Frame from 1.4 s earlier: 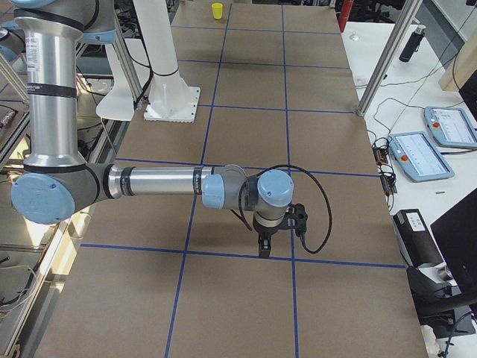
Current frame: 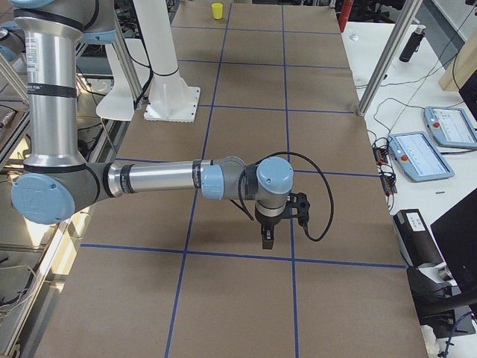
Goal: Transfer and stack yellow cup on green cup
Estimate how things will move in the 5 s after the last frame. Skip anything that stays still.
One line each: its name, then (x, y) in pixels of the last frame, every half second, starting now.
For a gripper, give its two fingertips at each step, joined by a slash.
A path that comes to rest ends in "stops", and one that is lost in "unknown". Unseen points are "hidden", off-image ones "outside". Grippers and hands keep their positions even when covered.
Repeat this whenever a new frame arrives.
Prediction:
robot's left gripper: outside outside outside/(240, 1) (217, 1)/(228, 9) (210, 7)/(221, 11) (209, 9)/(221, 12) (209, 14)/(221, 15) (209, 11)/(220, 13) (209, 11)/(220, 11) (210, 9)/(218, 9) outside
robot's right gripper: (265, 217)/(266, 243) (268, 210)/(270, 235) (267, 208)/(270, 234) stops

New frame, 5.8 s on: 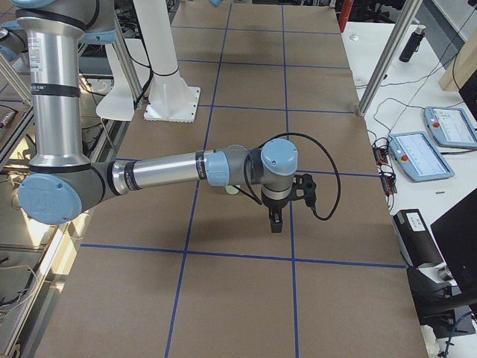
yellow cup: hidden hidden hidden (298, 11) (283, 33) (270, 52) hidden hidden (254, 81) stops
robot's left gripper: outside outside outside/(292, 5) (296, 15)/(297, 21) (286, 38)/(283, 42) (271, 61)/(264, 62) (265, 78)/(255, 77) (259, 85)/(249, 84) (258, 87)/(247, 86) stops
robot's right gripper: (272, 202)/(275, 227) (275, 200)/(277, 226) (274, 198)/(275, 223) (277, 181)/(279, 205) (285, 134)/(287, 155) (278, 109)/(278, 128) (273, 88)/(272, 106) (266, 75)/(265, 92) (264, 75)/(263, 91) (263, 75)/(262, 90) (260, 78)/(259, 91)

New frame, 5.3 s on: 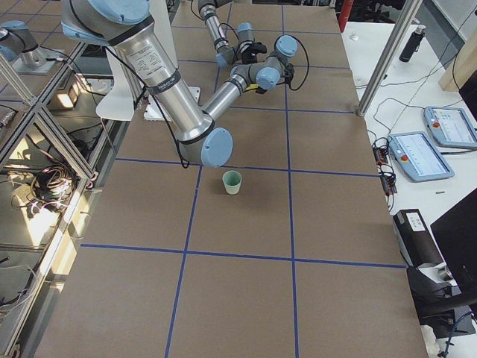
yellow cup: (252, 82) (252, 82) (251, 83) (251, 83) (251, 83) (265, 95) (280, 108) (295, 121) (276, 136) (255, 151) (234, 166)
robot's left gripper: (257, 89)/(246, 88) (257, 89)/(247, 88) (257, 89)/(247, 88) (257, 89)/(246, 88) (256, 89)/(245, 88) (259, 88)/(246, 85) (268, 85)/(255, 84) (285, 66)/(276, 69) (298, 48)/(291, 54) (301, 36)/(293, 43) (300, 35)/(293, 43)
robot's right gripper: (257, 80)/(257, 92) (255, 83)/(255, 92) (255, 84)/(255, 90) (255, 86)/(255, 89) (255, 86)/(255, 87) (260, 90)/(260, 91) (285, 106)/(285, 107) (297, 123)/(297, 124) (277, 144)/(277, 144) (250, 164)/(250, 165) (235, 170)/(235, 171)

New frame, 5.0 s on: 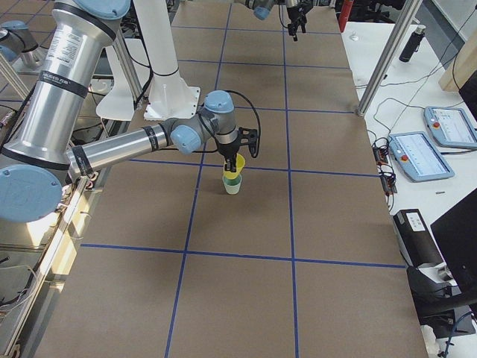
yellow cup: (233, 166) (233, 169) (233, 172) (234, 173) (234, 176) (232, 179) (232, 181) hidden hidden hidden hidden
robot's left gripper: (300, 35)/(293, 43) (300, 36)/(292, 43) (300, 36)/(292, 43) (300, 36)/(292, 43) (300, 36)/(292, 43) (300, 35)/(292, 42) (299, 23)/(292, 30) outside/(285, 7) outside outside outside
robot's right gripper: (234, 170)/(234, 171) (233, 174)/(233, 175) (234, 176)/(234, 176) (236, 176)/(236, 177) (234, 178)/(234, 179) (236, 173)/(236, 181) (243, 172)/(246, 190) (248, 193)/(253, 214) (242, 207)/(245, 230) (246, 218)/(246, 243) (258, 218)/(256, 244)

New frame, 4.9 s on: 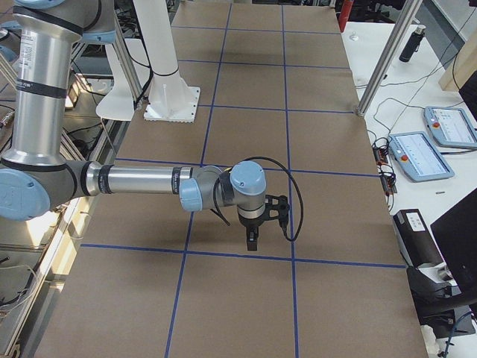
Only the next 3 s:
robot's right gripper: (254, 220)/(254, 245) (265, 207)/(262, 233) (263, 208)/(259, 233) (261, 211)/(257, 237) stops

